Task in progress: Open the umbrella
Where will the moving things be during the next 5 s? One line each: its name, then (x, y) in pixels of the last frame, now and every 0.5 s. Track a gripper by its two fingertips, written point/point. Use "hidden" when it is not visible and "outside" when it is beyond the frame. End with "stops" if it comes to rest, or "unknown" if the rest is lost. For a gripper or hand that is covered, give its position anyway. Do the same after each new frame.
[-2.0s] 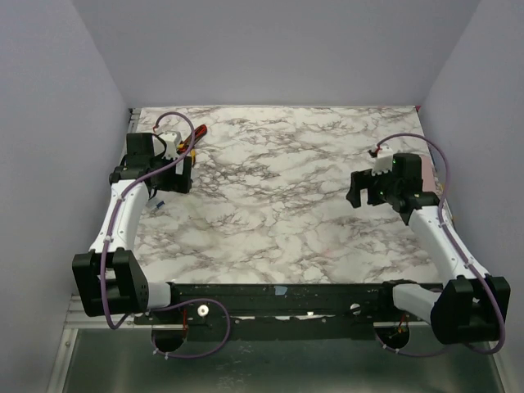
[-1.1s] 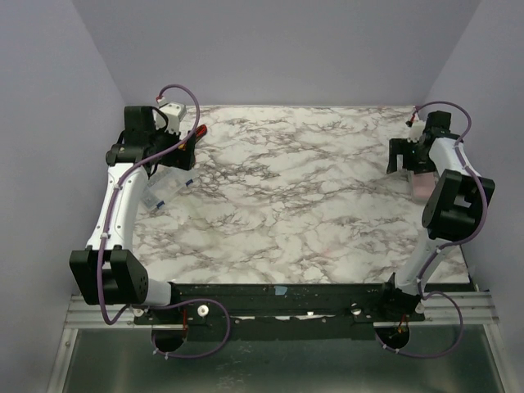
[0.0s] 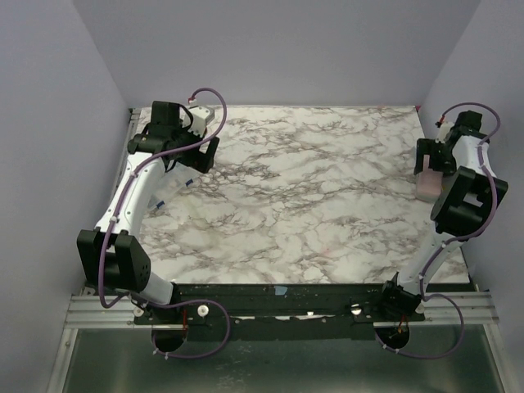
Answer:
pink zippered case: (428, 176) (411, 171) (336, 181) (316, 202) (316, 202) (315, 205) (312, 219) (312, 222) stops
robot's left gripper: (189, 151)/(213, 164) (192, 159)/(215, 173) (197, 173)/(219, 185) (211, 179)/(230, 196) (234, 173)/(249, 196) (250, 194)/(261, 214) (274, 210)/(282, 223) (277, 227)/(283, 239) (276, 224)/(282, 236) (278, 228)/(283, 237) (287, 231)/(292, 240)
robot's right gripper: (414, 173)/(442, 175) (398, 175)/(421, 175) (331, 194)/(346, 182) (333, 208)/(345, 186) (320, 210)/(334, 191) (325, 224)/(330, 207) (327, 232)/(325, 214) (327, 234)/(325, 217) stops

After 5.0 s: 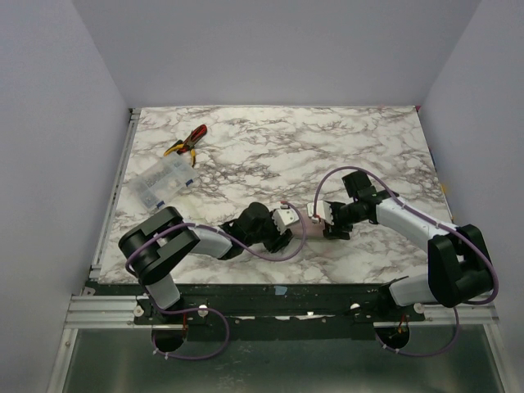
pink zippered case: (313, 224) (313, 224) (313, 224) (313, 224) (314, 226) (315, 226) (316, 226) (316, 223) (319, 220) (325, 217) (324, 216)
robot's left gripper: (286, 232)/(291, 242) (289, 233)/(289, 233) (287, 234)/(288, 237) (287, 235)/(288, 237) (287, 235)/(289, 238) (287, 235)/(287, 235) (288, 225)/(288, 225) (285, 226)/(285, 226) (290, 231)/(290, 231) (306, 240)/(306, 240) (314, 244)/(314, 244)
robot's right gripper: (327, 237)/(324, 220) (327, 238)/(325, 220) (327, 238)/(325, 221) (328, 237)/(326, 220) (332, 238)/(329, 221) (333, 238)/(329, 222) (334, 238)/(328, 221) (333, 229)/(327, 205) (340, 190)/(357, 179) (337, 205)/(356, 212) (325, 211)/(336, 216)

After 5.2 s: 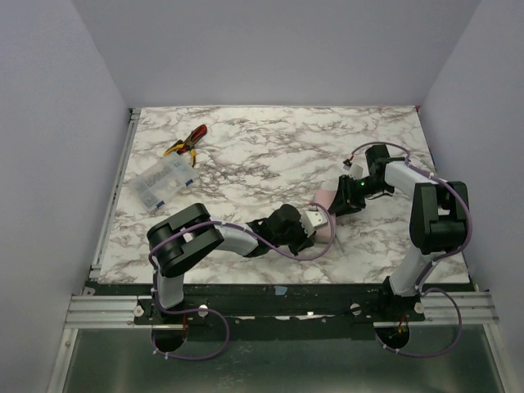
pink zippered case: (324, 216) (322, 215) (317, 213) (312, 210) (314, 210) (316, 210) (313, 210) (310, 210) (307, 207) stops
robot's left gripper: (314, 244)/(314, 244) (304, 234)/(304, 234) (303, 230)/(303, 230) (301, 222)/(301, 222) (307, 226)/(307, 226) (307, 226)/(307, 226) (297, 214)/(297, 214) (285, 211)/(285, 211) (285, 222)/(285, 222) (292, 227)/(292, 227) (291, 228)/(291, 228)
robot's right gripper: (328, 213)/(333, 215) (329, 214)/(331, 215) (317, 212)/(319, 212) (321, 200)/(335, 190) (314, 218)/(332, 208) (315, 217)/(326, 213) (316, 215)/(324, 211) (319, 218)/(325, 212) (314, 200)/(323, 186) (316, 205)/(321, 180) (313, 213)/(312, 193)

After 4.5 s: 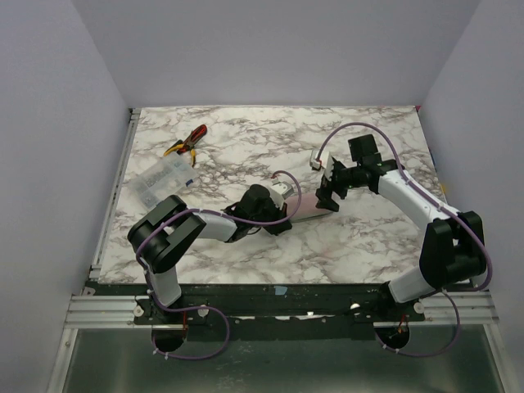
pink zippered case: (305, 208) (305, 210) (305, 213) (308, 213) (311, 211) (317, 209) (322, 208) (320, 207) (318, 210) (319, 215) (319, 215)
robot's left gripper: (292, 227)/(292, 227) (292, 228)/(292, 228) (279, 227)/(279, 227) (280, 219)/(280, 219) (281, 223)/(281, 223) (296, 232)/(296, 232) (306, 233)/(306, 233) (302, 234)/(302, 234) (298, 223)/(298, 223) (303, 208)/(303, 208) (285, 191)/(301, 204)
robot's right gripper: (316, 205)/(321, 180) (313, 213)/(312, 191) (316, 215)/(314, 203) (322, 219)/(317, 210) (327, 209)/(325, 181) (327, 192)/(347, 186) (320, 206)/(337, 211) (326, 211)/(327, 211) (324, 212)/(324, 212) (325, 218)/(326, 218) (323, 211)/(330, 210)

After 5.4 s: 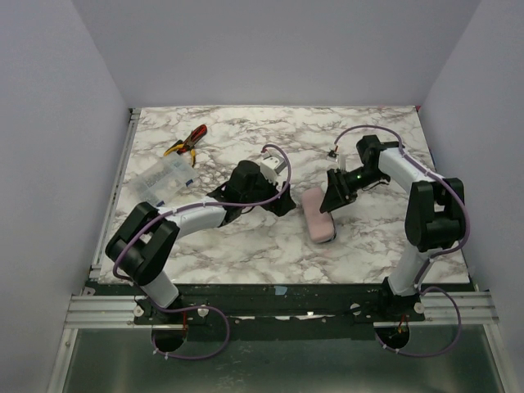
pink zippered case: (319, 215) (319, 215) (319, 215) (319, 215) (316, 215) (313, 215) (307, 192) (300, 161) (293, 132) (284, 135) (283, 135)
lavender folding umbrella: hidden hidden hidden hidden (323, 218) (320, 218) (314, 190) (308, 151) (301, 114) (304, 76) (302, 85)
robot's left gripper: (280, 194)/(296, 205) (278, 194)/(293, 205) (270, 191)/(286, 201) (270, 191)/(285, 201) (270, 191)/(285, 201) (270, 191)/(285, 201) (265, 189)/(281, 198) (244, 174)/(263, 183) (234, 171)/(254, 180) (218, 160)/(241, 171) (233, 140)/(252, 154)
robot's right gripper: (320, 210)/(326, 210) (315, 207)/(320, 207) (333, 200)/(334, 200) (329, 209)/(330, 209) (315, 209)/(327, 207) (310, 218)/(325, 213) (315, 202)/(316, 202) (298, 137)/(299, 136) (298, 113)/(299, 113) (305, 71)/(306, 71) (307, 74)/(308, 75)

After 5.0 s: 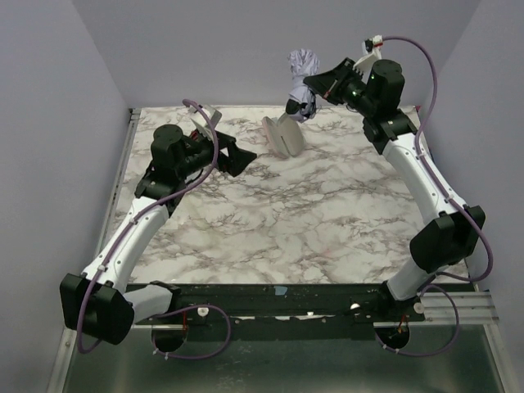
lavender folding umbrella: (302, 85) (305, 109) (304, 114) (303, 116) (298, 120) (310, 85) (302, 101) (301, 109) (301, 111) (306, 112) (297, 120)
robot's left gripper: (237, 140)/(256, 154) (275, 133)/(295, 140) (276, 134)/(293, 137) (281, 134)/(290, 136) (279, 146)/(284, 147) (268, 168)/(284, 176) (278, 141)/(296, 148) (281, 140)/(297, 145) (287, 143)/(293, 144) (279, 171)/(289, 175) (274, 133)/(291, 146)
robot's right gripper: (308, 81)/(308, 82) (311, 106)/(312, 106) (308, 107)/(309, 108) (305, 114)/(306, 114) (303, 113)/(304, 114) (314, 80)/(315, 80) (307, 95)/(308, 95) (305, 103)/(306, 104) (308, 103)/(309, 103) (317, 87)/(318, 87) (308, 94)/(309, 94)

